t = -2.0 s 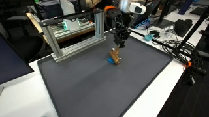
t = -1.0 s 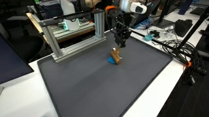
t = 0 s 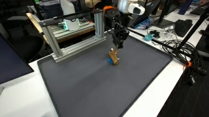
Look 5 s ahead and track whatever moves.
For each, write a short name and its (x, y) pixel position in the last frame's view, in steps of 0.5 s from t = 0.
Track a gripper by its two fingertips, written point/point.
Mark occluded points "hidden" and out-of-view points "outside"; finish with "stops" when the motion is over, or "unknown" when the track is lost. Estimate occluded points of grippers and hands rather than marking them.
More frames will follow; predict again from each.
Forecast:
wooden dough roller: (114, 56) (113, 56) (112, 57) (112, 57) (111, 57) (111, 57) (112, 56) (114, 55) (116, 54) (119, 52) (124, 47)
gripper: (119, 45)/(116, 41) (118, 45)/(115, 41) (117, 45)/(114, 42) (118, 45)/(115, 42) (118, 45)/(114, 41) (118, 45)/(114, 41) (118, 44)/(115, 41) (122, 43)/(118, 40) (122, 42)/(119, 39) (123, 42)/(120, 39) (127, 34)/(125, 31)

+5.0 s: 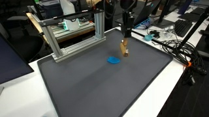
wooden dough roller: (124, 47) (125, 38) (116, 39) (115, 37) (115, 41) (115, 48) (115, 53) (115, 56) (115, 58) stops
gripper: (127, 34)/(125, 31) (125, 20)/(127, 18) (117, 22)/(122, 21) (114, 21)/(120, 20) (114, 25)/(121, 24) (114, 35)/(121, 34) (112, 40)/(120, 40) (112, 43)/(119, 43) (113, 45)/(120, 45) stops

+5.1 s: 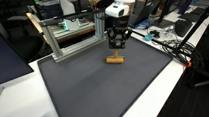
wooden dough roller: (115, 58) (115, 58) (115, 56) (115, 54) (115, 53) (114, 51) (115, 49) (114, 53) (114, 57) stops
gripper: (113, 45)/(120, 45) (113, 45)/(120, 45) (113, 45)/(120, 45) (113, 44)/(120, 44) (113, 43)/(120, 43) (113, 42)/(119, 42) (114, 35)/(121, 35) (113, 39)/(121, 39) (112, 45)/(120, 45) stops

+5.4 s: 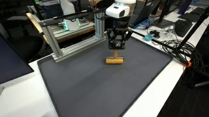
wooden dough roller: (115, 58) (115, 58) (115, 58) (115, 57) (115, 57) (115, 55) (114, 53) (114, 51) (116, 50) (116, 52) (115, 55)
gripper: (113, 46)/(120, 46) (114, 46)/(121, 46) (113, 46)/(120, 46) (113, 46)/(120, 46) (113, 45)/(120, 45) (113, 44)/(120, 44) (113, 43)/(119, 43) (113, 42)/(119, 42) (114, 37)/(121, 37) (114, 41)/(121, 41) (112, 45)/(119, 45)

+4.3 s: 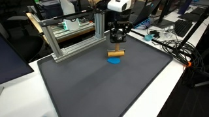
wooden dough roller: (117, 51) (116, 54) (115, 56) (115, 58) (115, 58) (115, 58) (115, 57) (115, 57) (115, 56) (115, 55) (115, 54)
gripper: (115, 40)/(121, 39) (113, 44)/(120, 44) (112, 46)/(119, 46) (113, 46)/(120, 46) (113, 46)/(120, 46) (113, 46)/(120, 45) (113, 46)/(120, 45) (113, 45)/(120, 45) stops

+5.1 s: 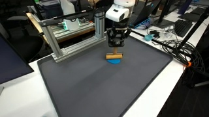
wooden dough roller: (115, 54) (114, 52) (114, 52) (115, 50) (116, 51) (114, 56) (114, 58) (114, 58) (114, 58) (114, 57) (114, 56)
gripper: (113, 44)/(120, 44) (112, 43)/(119, 43) (112, 43)/(119, 42) (112, 40)/(119, 39) (115, 39)/(122, 38) (112, 44)/(119, 43) (111, 46)/(119, 46) (112, 46)/(119, 46) (112, 46)/(119, 45) stops

